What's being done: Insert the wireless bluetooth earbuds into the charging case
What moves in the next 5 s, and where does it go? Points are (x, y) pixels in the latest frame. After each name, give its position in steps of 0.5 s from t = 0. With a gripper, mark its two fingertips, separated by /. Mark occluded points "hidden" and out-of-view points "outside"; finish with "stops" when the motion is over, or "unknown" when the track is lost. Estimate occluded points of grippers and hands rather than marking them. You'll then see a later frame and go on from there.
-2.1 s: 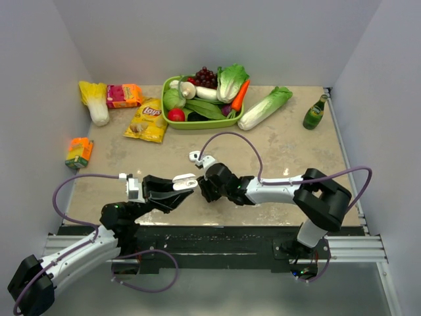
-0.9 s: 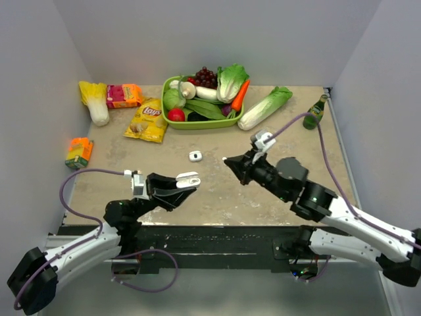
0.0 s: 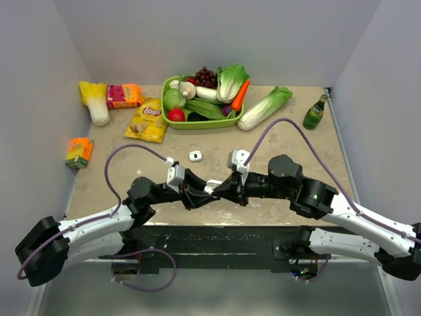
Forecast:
robot's right gripper: (213, 191)/(213, 191) (213, 192)/(213, 192) (213, 191)/(213, 191) (211, 191)/(211, 190) (211, 193)/(213, 186) (213, 185)/(214, 183) (212, 188)/(214, 183) (211, 190)/(212, 186) (211, 189)/(211, 189) (210, 194)/(210, 194) (211, 196)/(211, 196)

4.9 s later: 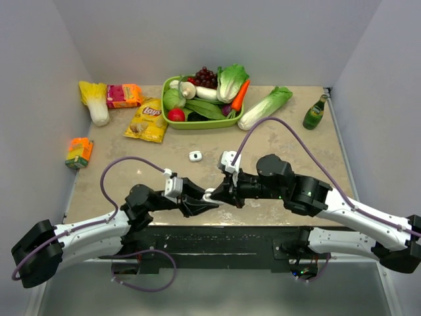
white oval charging case: (213, 196) (213, 195) (213, 196) (214, 199) (214, 201) (214, 204) (215, 203) (215, 200) (215, 198) (213, 198) (218, 187)
robot's left gripper: (218, 196)/(218, 204) (218, 195)/(219, 203) (218, 196)/(219, 204) (219, 200)/(219, 207) (219, 201)/(219, 209) (219, 204)/(219, 211) (220, 203)/(220, 210) (220, 200)/(220, 208) (219, 198)/(219, 206) (218, 196)/(218, 204) (221, 184)/(223, 190)
robot's right gripper: (211, 195)/(211, 195) (210, 196)/(210, 196) (212, 198)/(212, 198) (212, 198)/(212, 198) (212, 199)/(212, 199) (211, 203)/(211, 203) (213, 207)/(214, 199) (222, 185)/(226, 175) (219, 180)/(222, 175) (214, 189)/(217, 183) (231, 176)/(242, 169)

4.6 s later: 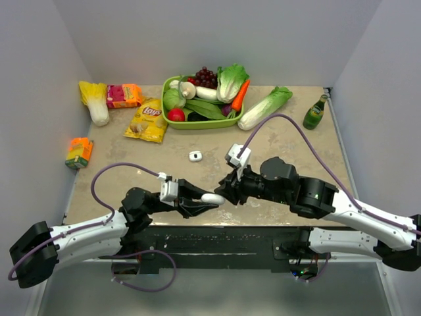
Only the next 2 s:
white oval charging case: (213, 199) (220, 182) (224, 170) hidden (220, 171)
robot's left gripper: (218, 196)/(218, 204) (226, 182)/(229, 185) (225, 172)/(230, 173) (203, 171)/(221, 173) (176, 166)/(196, 161)
robot's right gripper: (215, 189)/(219, 183) (231, 175)/(243, 168) (234, 173)/(247, 168) (234, 174)/(249, 168) (235, 173)/(259, 166)

